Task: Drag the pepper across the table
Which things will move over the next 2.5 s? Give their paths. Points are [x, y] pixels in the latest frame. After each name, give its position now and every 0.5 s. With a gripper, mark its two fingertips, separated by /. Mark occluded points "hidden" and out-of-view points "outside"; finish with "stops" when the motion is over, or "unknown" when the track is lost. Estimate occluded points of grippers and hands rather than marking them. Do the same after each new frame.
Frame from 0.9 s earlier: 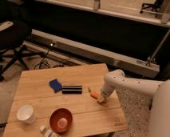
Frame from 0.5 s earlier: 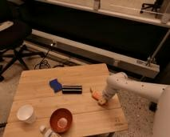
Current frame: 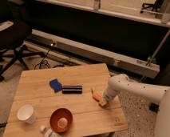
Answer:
orange pepper: [99, 98] [102, 98] [105, 99] [106, 100] [107, 100] [109, 101]
robot gripper: [101, 105]/[105, 100] [104, 105]/[108, 100] [107, 106]/[111, 101] [109, 107]/[112, 102] [109, 107]/[113, 102] [111, 108]/[115, 103]

